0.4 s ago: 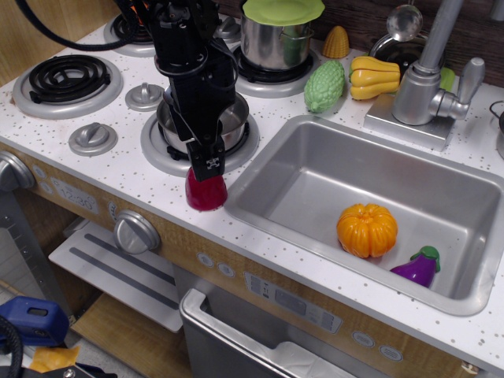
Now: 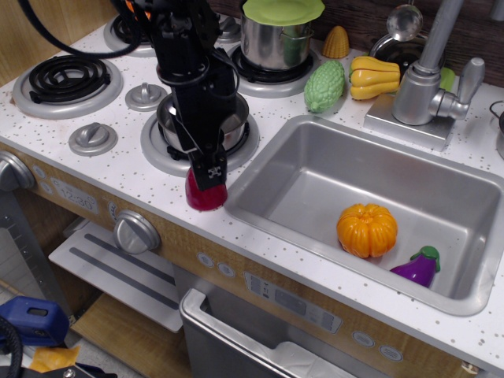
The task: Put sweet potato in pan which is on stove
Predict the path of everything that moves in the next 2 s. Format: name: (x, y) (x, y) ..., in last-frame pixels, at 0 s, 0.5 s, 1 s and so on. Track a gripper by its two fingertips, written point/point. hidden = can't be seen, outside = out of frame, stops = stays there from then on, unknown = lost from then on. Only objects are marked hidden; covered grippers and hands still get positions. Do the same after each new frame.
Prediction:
dark red toy sweet potato: (206, 187) (206, 187) (206, 187) (202, 188) (196, 139)
black robot gripper: (213, 187)/(202, 161) (208, 196)/(206, 165) (209, 205)/(209, 172) (210, 203)/(200, 179) (205, 153)/(194, 131)

